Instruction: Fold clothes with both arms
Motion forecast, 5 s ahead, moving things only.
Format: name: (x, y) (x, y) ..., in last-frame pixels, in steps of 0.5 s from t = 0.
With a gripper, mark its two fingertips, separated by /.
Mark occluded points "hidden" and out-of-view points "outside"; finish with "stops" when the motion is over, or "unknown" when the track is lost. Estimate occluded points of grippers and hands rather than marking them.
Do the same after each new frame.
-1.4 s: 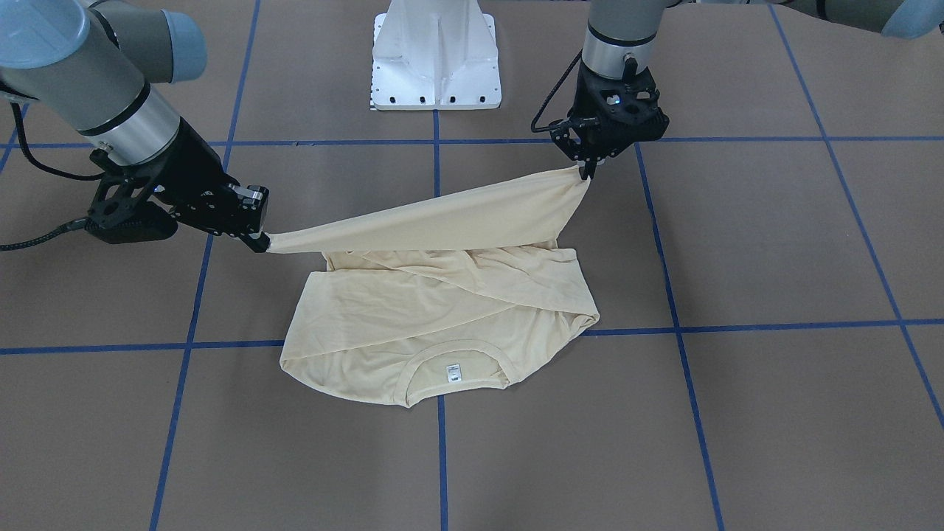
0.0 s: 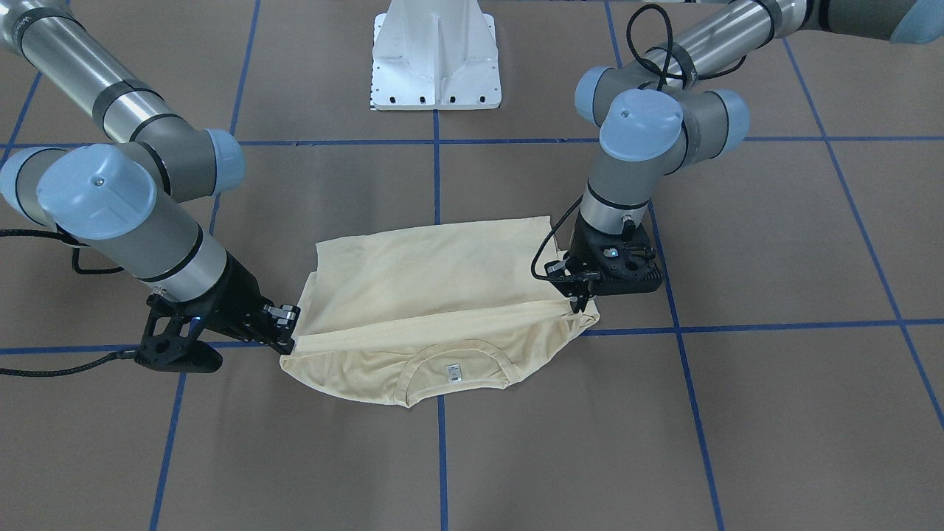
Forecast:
robot's left gripper: (576, 306)/(575, 306) (581, 325)/(580, 325) (581, 328)/(580, 328) (585, 335)/(584, 335) (579, 335)/(576, 335) (591, 327)/(556, 329) (598, 309)/(543, 310) (598, 303)/(543, 304) stops
robot's right gripper: (289, 348)/(288, 348) (300, 358)/(299, 358) (298, 368)/(298, 368) (295, 371)/(295, 371) (303, 370)/(301, 370) (322, 367)/(290, 367) (324, 325)/(273, 327) (332, 270)/(286, 270) (344, 247)/(300, 247) (346, 242)/(306, 243) (336, 245)/(319, 246)

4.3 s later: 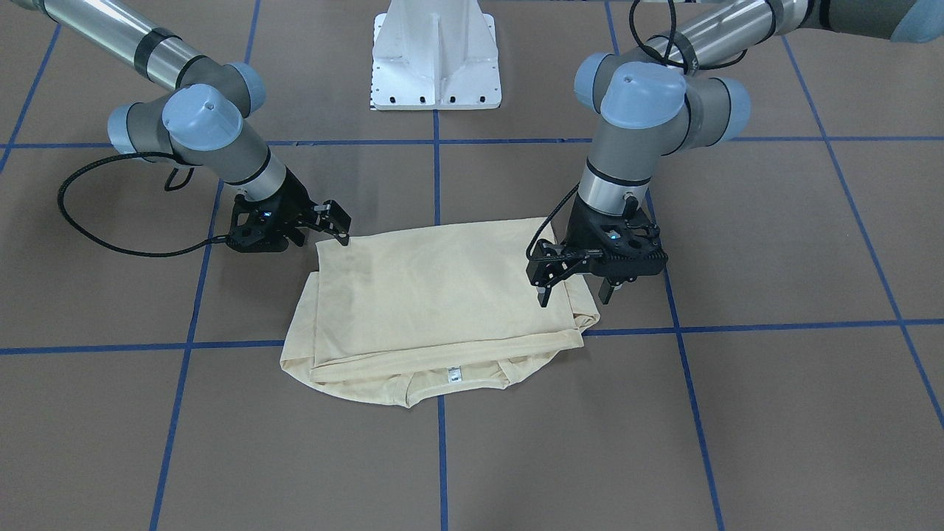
cream T-shirt: (438, 308) (438, 308) (429, 301) (399, 277) (369, 252) (348, 226) (340, 200) (338, 192) stops
robot's left gripper: (599, 301)/(544, 303) (600, 301)/(544, 303) (601, 301)/(545, 303) (601, 300)/(545, 302) (602, 294)/(546, 296) (605, 291)/(550, 294) (604, 289)/(549, 292) (555, 252)/(503, 251) (499, 186)/(452, 179) (498, 184)/(457, 176) (487, 184)/(450, 178)
robot's right gripper: (345, 243)/(304, 244) (343, 244)/(313, 244) (331, 246)/(321, 247) (314, 235)/(313, 235) (281, 182)/(280, 182) (278, 103)/(278, 103) (288, 69)/(285, 69) (295, 110)/(267, 107) (298, 157)/(258, 157) (302, 162)/(263, 164) (299, 165)/(260, 166)

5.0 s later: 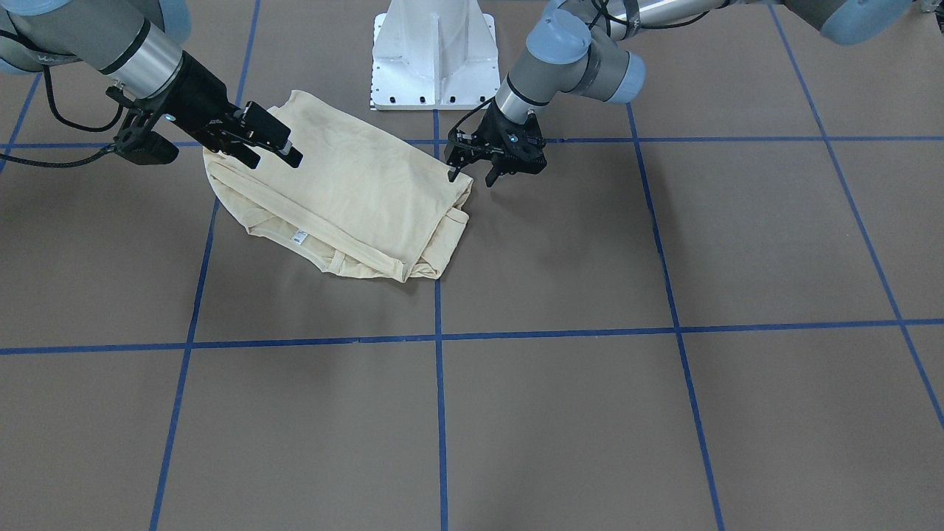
cream T-shirt: (338, 192) (338, 192) (338, 192) (348, 199) (358, 206) (370, 216) (390, 241) (409, 266) (423, 285) stops
robot's left gripper: (486, 184)/(450, 178) (474, 180)/(451, 176) (473, 182)/(454, 179) (465, 180)/(462, 180) (473, 195)/(473, 195) (489, 249)/(488, 249) (510, 315)/(509, 315) (503, 362)/(502, 362) (512, 373)/(499, 373) (564, 334)/(513, 332) (587, 284)/(535, 280)
robot's right gripper: (299, 165)/(260, 166) (297, 166)/(257, 167) (295, 169)/(256, 169) (295, 173)/(256, 172) (294, 174)/(255, 173) (291, 179)/(252, 177) (288, 186)/(249, 184) (285, 193)/(246, 190) (289, 199)/(249, 198) (329, 192)/(284, 195) (379, 183)/(328, 188)

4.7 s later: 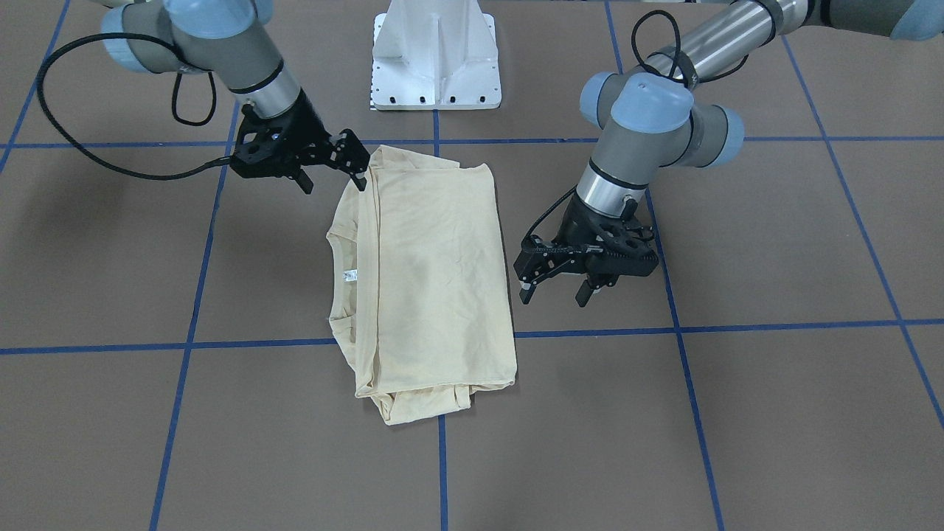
robot's left gripper: (576, 306)/(524, 303) (589, 278)/(538, 274) (588, 276)/(537, 271) (586, 275)/(535, 270) (583, 274)/(532, 269) (580, 273)/(529, 268) stops
robot's right gripper: (360, 189)/(311, 192) (384, 176)/(334, 183) (381, 180)/(333, 188) (379, 183)/(332, 191) (378, 183)/(331, 191) (372, 186)/(326, 194) (363, 191)/(316, 200) (336, 198)/(288, 206) (327, 208)/(277, 218) (364, 238)/(312, 250) (379, 265)/(330, 279)

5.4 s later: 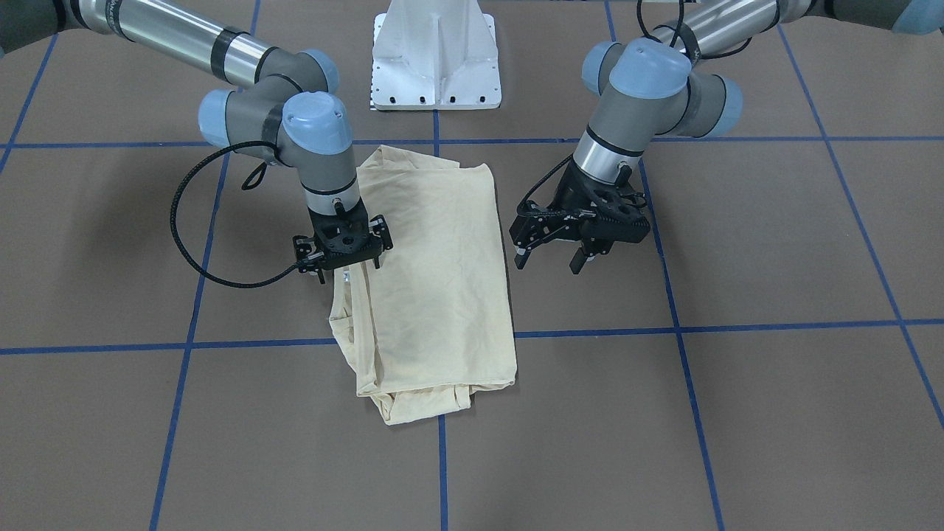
robot's left gripper: (571, 272)/(520, 266) (568, 270)/(517, 265) (567, 270)/(517, 264) (565, 269)/(514, 263) (563, 268)/(512, 262) (560, 265)/(508, 257) (554, 263)/(502, 254) (551, 259)/(500, 251) (508, 204)/(465, 203) (489, 160)/(451, 164) (487, 159)/(454, 166)
robot's right gripper: (374, 267)/(325, 281) (362, 269)/(312, 283) (350, 273)/(299, 286) (335, 277)/(284, 291) (318, 286)/(265, 301) (329, 304)/(273, 320) (360, 338)/(303, 355) (362, 332)/(305, 351) (332, 266)/(276, 283) (330, 224)/(276, 237) (328, 218)/(274, 230)

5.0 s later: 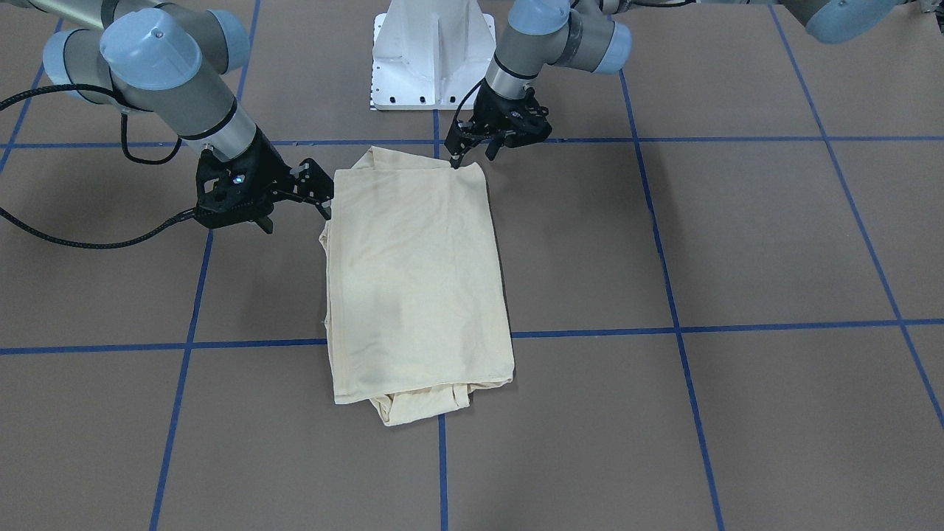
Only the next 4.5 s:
robot's left gripper: (487, 159)/(454, 166) (482, 162)/(455, 168) (480, 163)/(456, 168) (480, 165)/(458, 170) (476, 168)/(463, 171) (470, 171)/(469, 171) (467, 169)/(466, 170) stops
robot's right gripper: (328, 218)/(274, 230) (327, 218)/(273, 231) (326, 219)/(273, 231) (326, 219)/(273, 231) (326, 219)/(272, 231) (326, 219)/(272, 231) (343, 205)/(292, 210) (370, 193)/(326, 182) (381, 169)/(339, 155) (385, 165)/(345, 151)

